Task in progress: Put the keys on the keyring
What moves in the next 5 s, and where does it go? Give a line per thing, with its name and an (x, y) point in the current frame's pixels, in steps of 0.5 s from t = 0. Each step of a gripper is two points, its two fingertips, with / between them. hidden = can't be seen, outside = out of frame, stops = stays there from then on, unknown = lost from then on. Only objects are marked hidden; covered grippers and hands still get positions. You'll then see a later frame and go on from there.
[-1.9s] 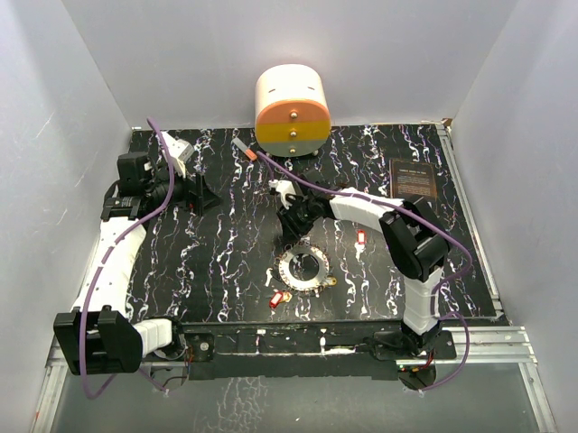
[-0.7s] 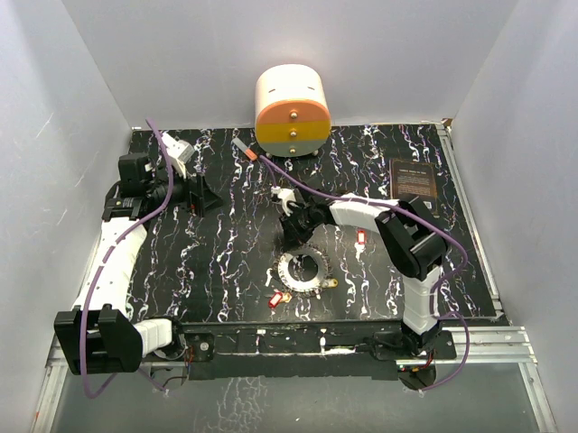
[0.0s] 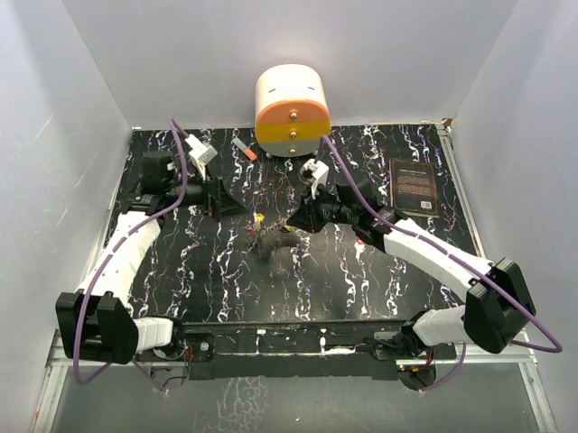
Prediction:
large metal keyring disc with tags: (275, 238) (285, 241) (277, 239) (272, 239) (274, 240) (278, 237) (281, 243) (280, 246) (273, 245) (272, 251) (274, 251)
robot's left gripper: (236, 199)/(248, 209) (260, 212)/(267, 225) (267, 218)/(272, 233) (272, 224)/(274, 232) (272, 221)/(275, 231) (273, 222)/(274, 225) (275, 224)/(275, 224) (276, 224)/(276, 224) (269, 225)/(269, 226) (270, 231)/(270, 232) (272, 232)/(272, 233)
robot's right gripper: (286, 221)/(287, 220) (281, 220)/(283, 219) (272, 217)/(274, 216) (269, 217)/(271, 216) (268, 218)/(270, 217) (269, 216)/(271, 215) (270, 215)/(271, 214) (278, 218)/(279, 218) (284, 226)/(287, 224) (279, 227)/(282, 224) (287, 219)/(293, 216)

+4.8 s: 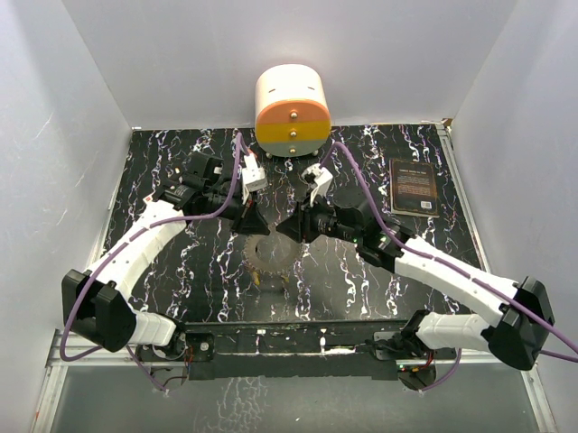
large metal keyring disc with tags: (272, 251) (279, 253) (284, 259) (284, 254) (282, 253) (281, 250) (280, 242) (280, 241) (281, 238) (281, 240) (277, 246)
key with red tag: (360, 242) (360, 242) (360, 242) (360, 242) (360, 241) (357, 237) (354, 220) (341, 214) (290, 242) (273, 241) (273, 233)
robot's left gripper: (270, 231)/(271, 232) (275, 233)/(275, 234) (277, 236)/(277, 237) (275, 232)/(275, 232) (273, 230)/(273, 230) (272, 230)/(272, 230) (272, 222)/(272, 222) (272, 220)/(272, 221) (273, 217)/(273, 217) (273, 219)/(273, 219) (270, 223)/(270, 224)
robot's right gripper: (277, 226)/(281, 223) (344, 201)/(355, 202) (361, 236)/(372, 238) (366, 244)/(374, 246) (364, 241)/(370, 242) (364, 242)/(366, 243) (360, 216)/(362, 216) (345, 206)/(346, 205) (294, 233)/(295, 232) (274, 233)/(275, 232) (276, 221)/(277, 221)

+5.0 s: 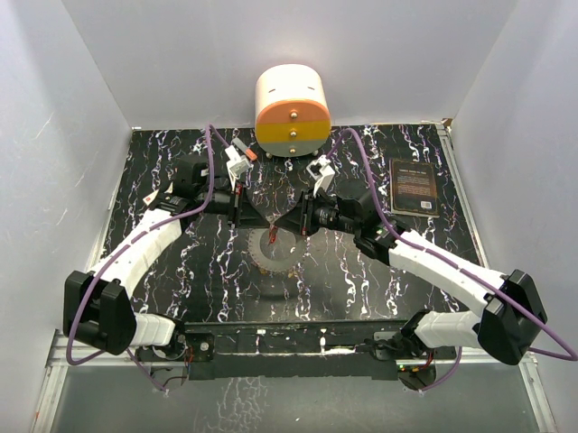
robot's right gripper: (276, 221)/(277, 220) (275, 220)/(276, 220) (272, 219)/(273, 219) (275, 219)/(276, 219) (278, 219)/(279, 219) (279, 219)/(280, 219) (279, 219)/(280, 220) (284, 215)/(295, 211) (276, 241)/(292, 226) (264, 200)/(296, 178) (268, 228)/(290, 212)

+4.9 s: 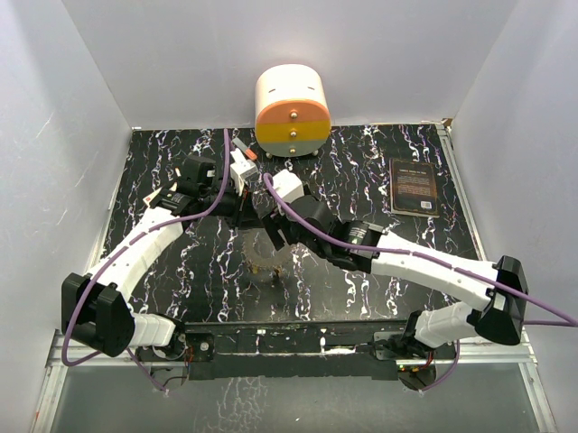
robot's left gripper: (265, 224)/(265, 224) (265, 222)/(265, 223) (265, 222)/(265, 223) (265, 222)/(265, 223) (265, 222)/(265, 223) (265, 223)/(265, 223) (267, 226)/(268, 226) (269, 228)/(269, 228) (269, 230)/(270, 232) stops
robot's right gripper: (268, 227)/(291, 210) (269, 232)/(289, 220) (272, 227)/(287, 219) (268, 229)/(286, 221) (268, 230)/(285, 224) (278, 224)/(281, 223) (279, 219)/(281, 218) (277, 221)/(279, 219) stops

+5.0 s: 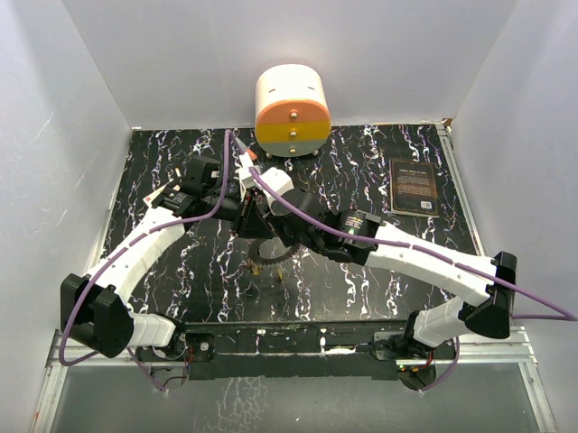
large metal keyring disc with tags: (273, 247) (275, 241) (277, 247) (282, 249) (284, 248) (284, 247) (283, 244) (283, 245) (292, 245) (299, 244) (306, 244)
robot's left gripper: (273, 233)/(274, 235) (273, 231)/(275, 238) (280, 233)/(282, 240) (281, 236)/(281, 237) (282, 236)/(282, 238) (282, 236)/(282, 238) (280, 233)/(280, 235) (280, 234)/(280, 236) (278, 233)/(279, 239) (283, 222)/(284, 228) (288, 229)/(289, 235)
robot's right gripper: (276, 224)/(278, 222) (277, 225)/(279, 223) (277, 225)/(279, 223) (278, 226)/(281, 224) (282, 226)/(284, 224) (286, 224)/(289, 223) (296, 223)/(298, 221) stops

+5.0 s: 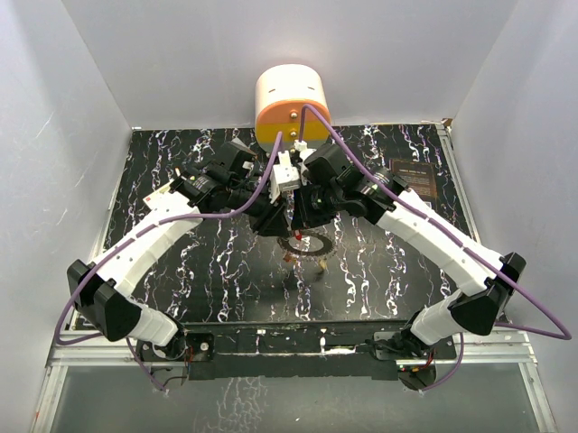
large metal keyring disc with tags: (306, 244) (296, 237) (315, 222) (295, 225) (296, 228) (308, 227) (294, 231) (299, 232) (297, 233) (304, 236) (338, 235)
key with red tag: (298, 234) (301, 226) (302, 212) (294, 213) (294, 212) (295, 211) (296, 210) (297, 212) (304, 214) (315, 215) (327, 215)
robot's left gripper: (288, 228)/(289, 235) (289, 226)/(291, 233) (289, 205)/(292, 215) (290, 201)/(294, 212) (289, 199)/(293, 209) (294, 205)/(296, 213) (295, 209)/(295, 211) (295, 209)/(296, 211) (294, 212)/(294, 213) (294, 213)/(294, 215) (292, 218)/(292, 219)
robot's right gripper: (293, 225)/(295, 225) (303, 214)/(305, 214) (300, 202)/(302, 203) (291, 204)/(293, 204) (291, 203)/(293, 204) (291, 202)/(293, 203) (290, 202)/(292, 203) (291, 202)/(293, 203) (300, 205)/(302, 205) (311, 206)/(313, 207) (320, 207)/(322, 208)

